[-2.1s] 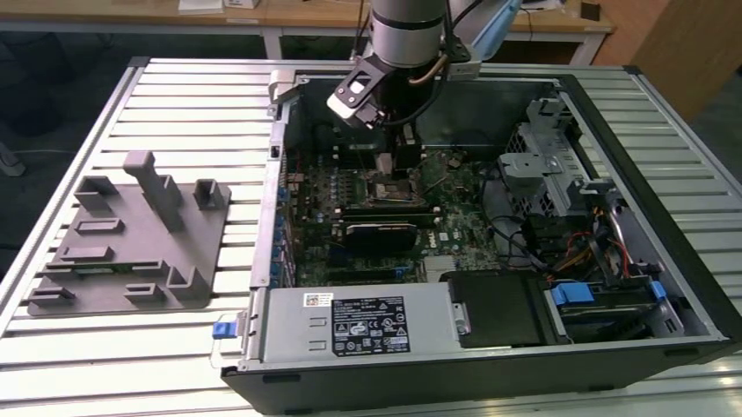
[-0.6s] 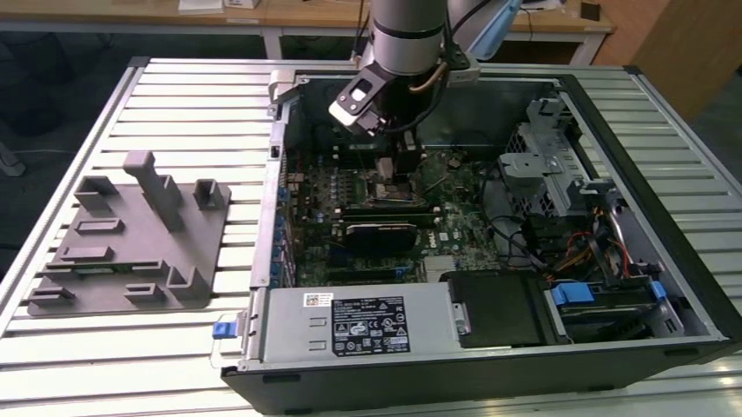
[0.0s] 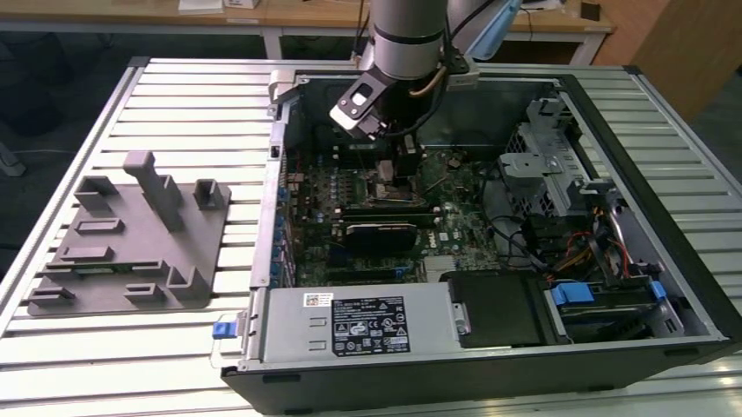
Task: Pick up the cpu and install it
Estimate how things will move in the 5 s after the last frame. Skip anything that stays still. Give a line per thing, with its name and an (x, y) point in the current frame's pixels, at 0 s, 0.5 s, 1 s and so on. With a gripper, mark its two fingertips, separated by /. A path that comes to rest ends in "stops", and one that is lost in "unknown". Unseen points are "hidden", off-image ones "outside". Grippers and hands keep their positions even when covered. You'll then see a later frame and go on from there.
silver square CPU: (392, 170) (393, 173) (393, 175) (393, 178) (392, 180) stops
gripper: (398, 184)/(392, 163) (397, 186)/(392, 165) (397, 189)/(391, 169) (396, 191)/(392, 170) (395, 193)/(392, 172) (395, 194)/(392, 174) stops

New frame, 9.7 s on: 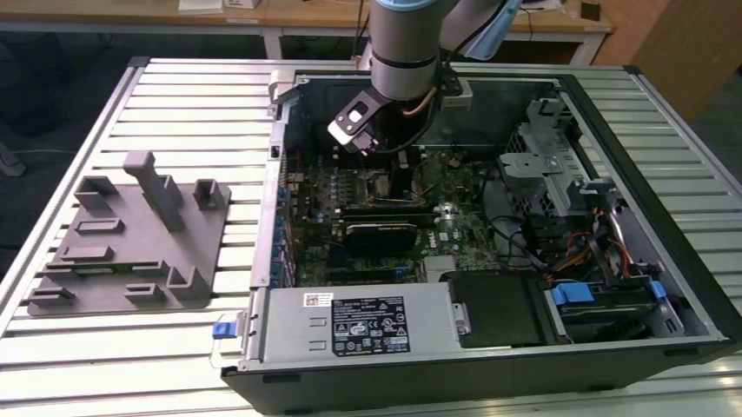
gripper: (394, 196)/(390, 172) (394, 195)/(390, 175) (393, 190)/(391, 181) (392, 186)/(392, 185) (392, 185)/(392, 185) (392, 186)/(392, 186) (392, 186)/(392, 186) (392, 187)/(392, 186) (392, 187)/(392, 186) (392, 185)/(392, 184) (393, 180)/(393, 180)

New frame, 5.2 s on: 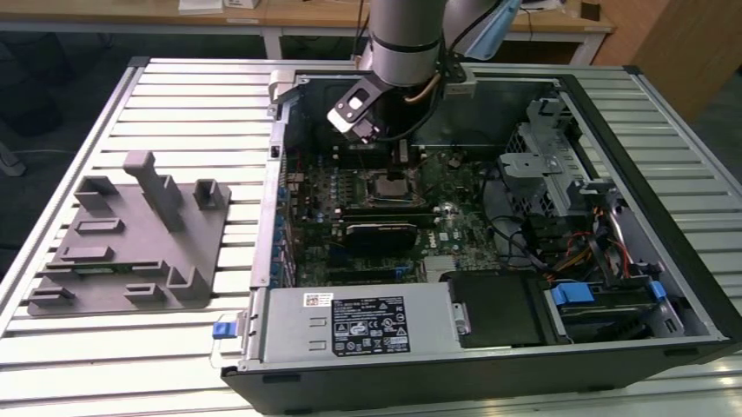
gripper: (393, 177)/(393, 177) (394, 171)/(394, 171) (395, 164)/(395, 164) (395, 161)/(395, 161) (395, 161)/(395, 161) (395, 161)/(395, 161) (398, 161)/(398, 161) (401, 161)/(401, 160) (405, 161)/(405, 160) (409, 161)/(409, 160) (415, 161)/(415, 160)

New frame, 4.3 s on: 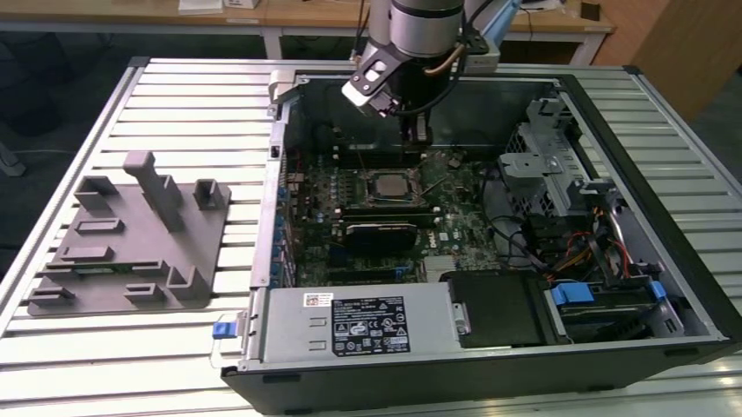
gripper: (407, 161)/(407, 160) (412, 161)/(412, 160) (418, 160)/(418, 160) (419, 159)/(419, 159) (420, 158)/(420, 158) (425, 158)/(425, 158) (431, 158)/(431, 158) (436, 158)/(436, 158) (442, 158)/(442, 158) (447, 158)/(447, 157) (452, 158)/(452, 157)

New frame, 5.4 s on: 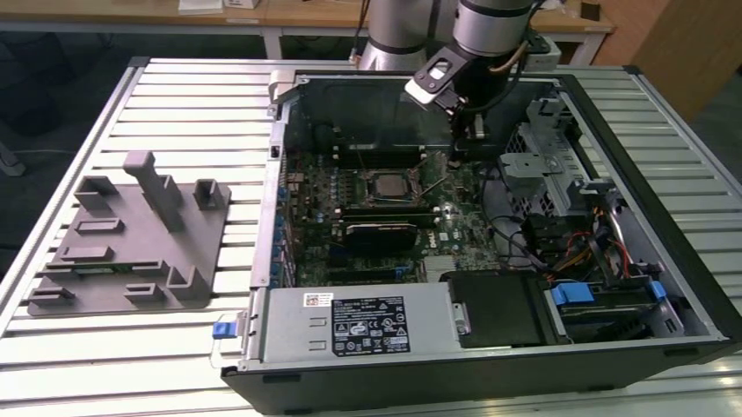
metal CPU socket load plate: (431, 174) (431, 174) (431, 174) (431, 174) (431, 174) (431, 173) (427, 171) (420, 173) (411, 177) (402, 181) (394, 185)
gripper: (454, 159)/(454, 158) (455, 161)/(455, 160) (454, 164)/(454, 164) (453, 167)/(453, 167) (453, 167)/(453, 167) (452, 167)/(452, 167) (446, 167)/(446, 167) (433, 167)/(433, 167) (423, 167)/(423, 167) stops

